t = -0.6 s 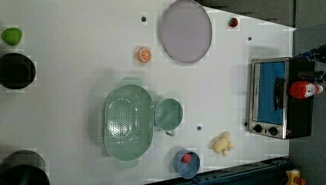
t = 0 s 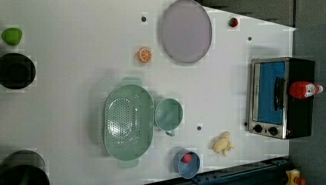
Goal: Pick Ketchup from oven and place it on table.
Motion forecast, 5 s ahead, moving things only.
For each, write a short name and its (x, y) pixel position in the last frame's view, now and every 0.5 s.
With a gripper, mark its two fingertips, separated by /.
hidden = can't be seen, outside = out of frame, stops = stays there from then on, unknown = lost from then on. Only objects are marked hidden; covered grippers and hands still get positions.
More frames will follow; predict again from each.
red ketchup bottle: (305, 89) (305, 89) (305, 89) (304, 90) (303, 90) (304, 88) (315, 86) (323, 81) (312, 72) (259, 81) (234, 91)
black robot gripper: outside outside outside outside (313, 78)/(313, 101) (307, 79)/(309, 98) outside outside outside (252, 75)/(269, 91) (230, 85)/(242, 100)

